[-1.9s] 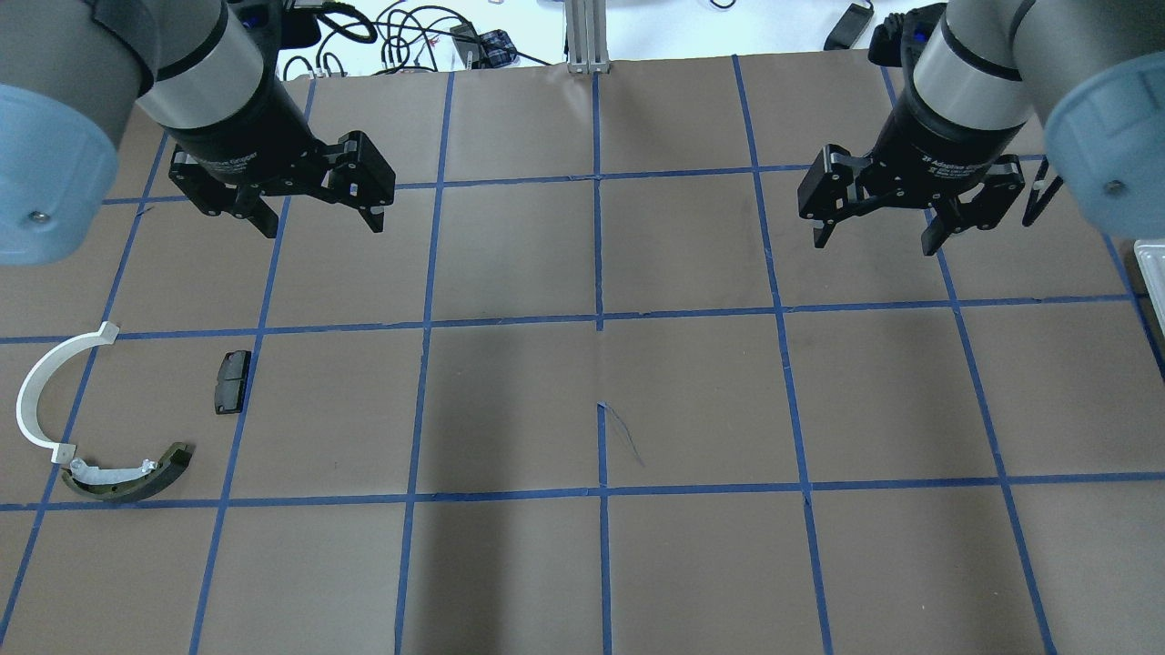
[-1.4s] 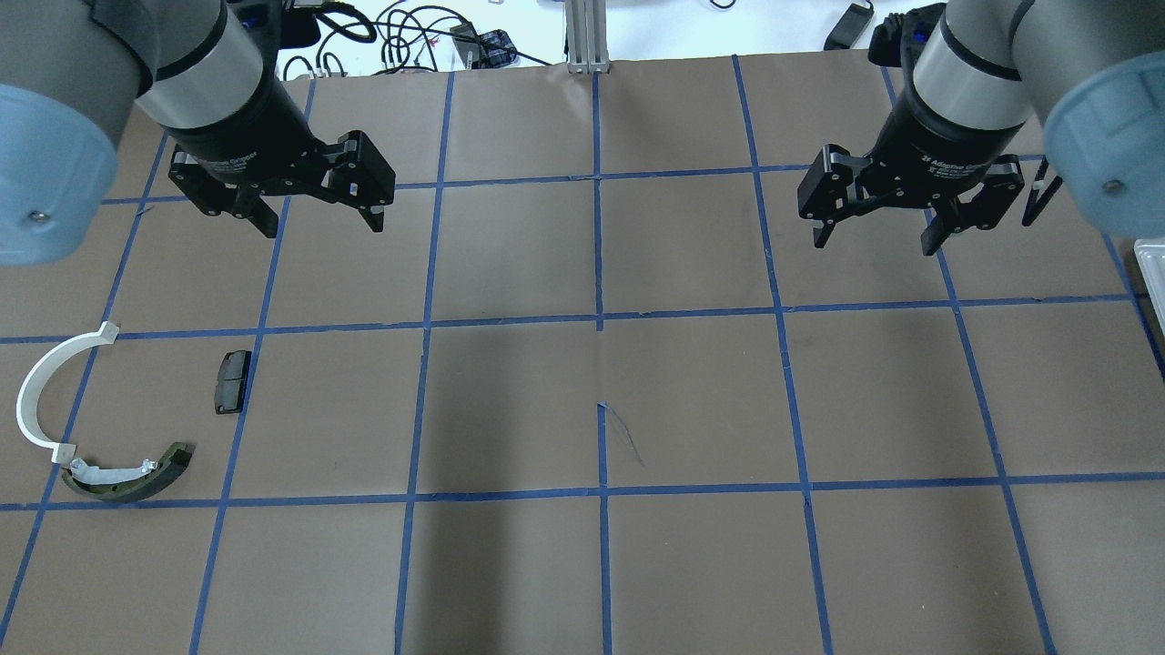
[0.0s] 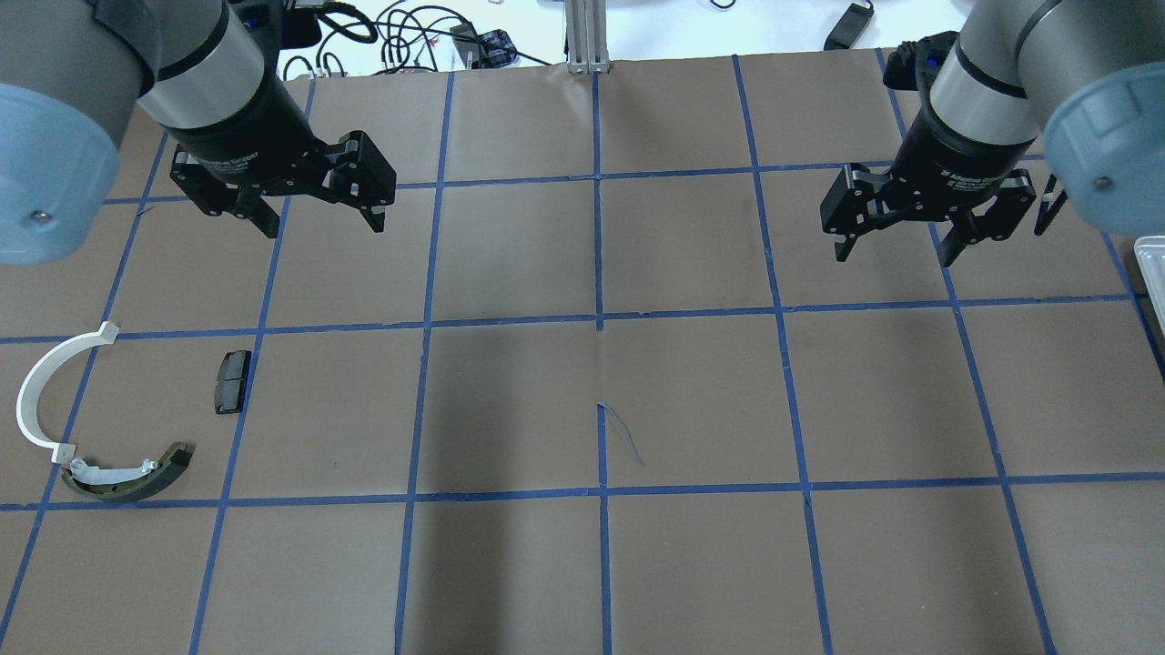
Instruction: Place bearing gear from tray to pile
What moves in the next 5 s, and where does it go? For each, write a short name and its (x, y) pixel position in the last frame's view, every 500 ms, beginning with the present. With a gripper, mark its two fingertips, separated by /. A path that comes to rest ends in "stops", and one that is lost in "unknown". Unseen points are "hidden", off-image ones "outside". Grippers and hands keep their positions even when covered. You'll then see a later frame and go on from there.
robot's right gripper: (846, 254)/(942, 259) (958, 248)/(1046, 240) (1089, 256)/(1156, 227) outside outside outside outside outside outside outside outside

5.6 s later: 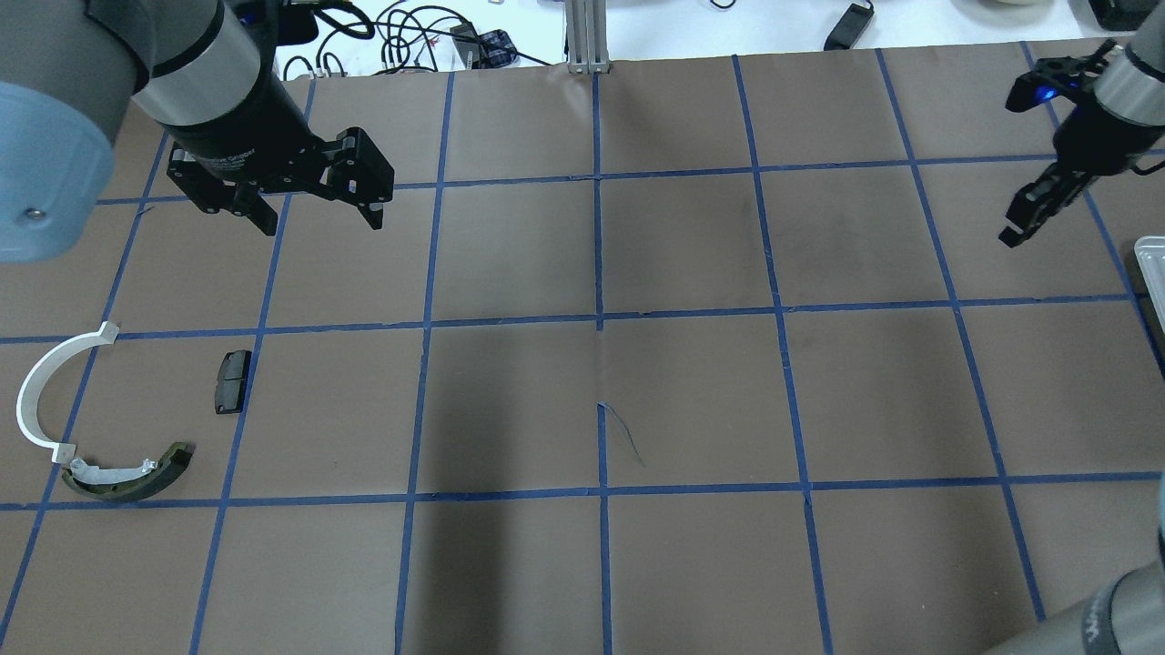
small black bearing gear: (1007, 242) (828, 252) (673, 294) (593, 352) (562, 389) stops
robot's left gripper: (279, 227)/(375, 220) (279, 227)/(375, 220) (279, 227)/(375, 220) (279, 227)/(375, 220) (280, 227)/(377, 221) (282, 228)/(377, 221) (295, 234)/(388, 227) (401, 270)/(483, 260) (503, 343)/(573, 336) (517, 389)/(581, 384) (525, 396)/(583, 393)
robot's right gripper: (1014, 242)/(1027, 235) (817, 249)/(833, 245) (661, 288)/(678, 286) (582, 359)/(599, 359) (544, 392)/(577, 389) (553, 334)/(618, 332) (693, 263)/(760, 263) (894, 246)/(968, 246) (1079, 270)/(1157, 264) outside outside

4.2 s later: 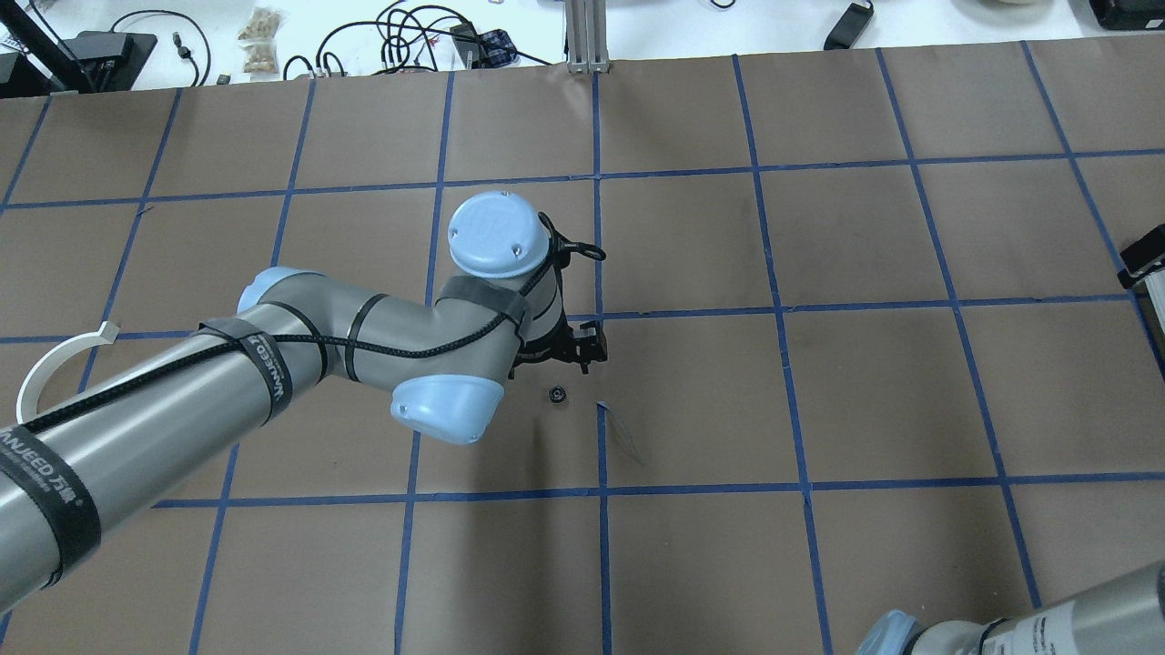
small black bearing gear: (559, 393) (559, 393) (559, 393) (559, 392) (524, 364) hidden hidden hidden hidden (158, 388) (158, 388)
small black bearing gear: hidden hidden hidden hidden hidden hidden hidden hidden hidden (866, 208) (707, 225)
robot's left gripper: (514, 370)/(581, 365) (520, 397)/(580, 393) (530, 396)/(584, 393) (548, 396)/(569, 395) (521, 363)/(543, 363) (395, 339)/(417, 337) (272, 346)/(294, 345) (183, 373)/(204, 373) (139, 381)/(167, 381) (122, 354)/(188, 351) (180, 271)/(257, 259)
robot's right gripper: (1135, 279)/outside outside outside outside outside outside outside outside (1029, 214)/(1047, 212) (841, 203)/(860, 204) (665, 231)/(683, 234)

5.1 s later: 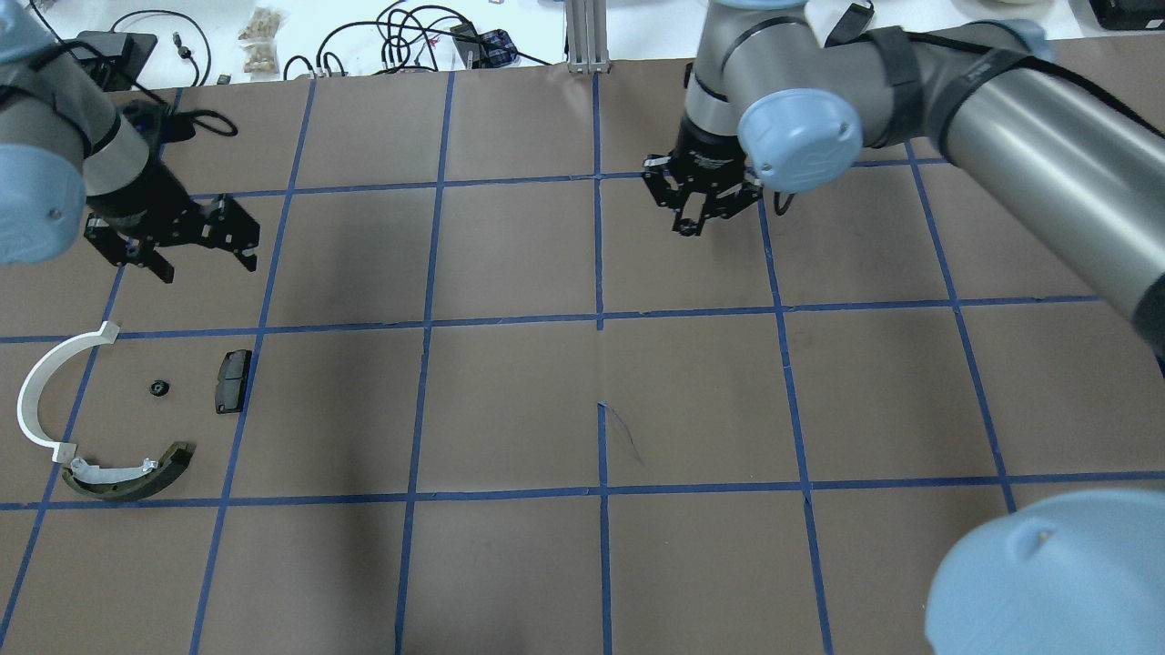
small black bearing gear: (686, 227) (648, 278) (610, 329) (572, 380) (572, 380) (572, 380) (572, 380) (572, 380) (572, 380) (572, 380) hidden
robot's left gripper: (192, 261)/(271, 247) (272, 222)/(364, 204) (280, 228)/(374, 213) (281, 223)/(374, 218) (286, 225)/(377, 219) (340, 246)/(427, 241) (487, 304)/(563, 298) (530, 346)/(598, 342) (536, 363)/(601, 360) (538, 378)/(600, 375) (563, 382)/(590, 381)
robot's right gripper: (646, 238)/(664, 242) (574, 312)/(590, 316) (574, 370)/(590, 374) (554, 366)/(597, 376) (579, 299)/(646, 318) (688, 249)/(766, 267) (752, 234)/(842, 241) (808, 237)/(901, 243) stops

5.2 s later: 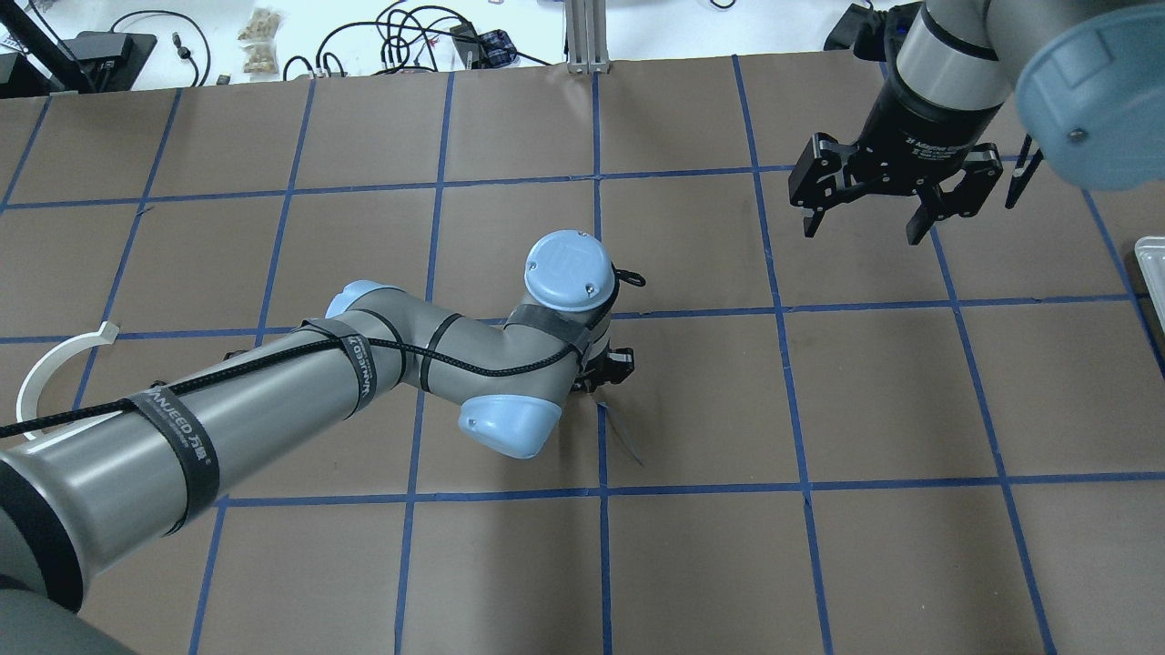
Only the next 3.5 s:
small black bearing gear: hidden (556, 363) (461, 313) hidden hidden hidden (182, 393) (182, 393)
robot's left gripper: (566, 387)/(591, 386) (560, 362)/(577, 362) (441, 313)/(459, 311) (284, 311)/(303, 310) (179, 366)/(196, 366) (159, 388)/(177, 388) (124, 359)/(184, 360) (151, 269)/(228, 261)
robot's right gripper: (812, 230)/(907, 238) (813, 234)/(908, 241) (812, 232)/(908, 239) (817, 227)/(913, 233) (829, 214)/(929, 219) (851, 207)/(955, 210) (832, 213)/(936, 219) (830, 214)/(935, 219)

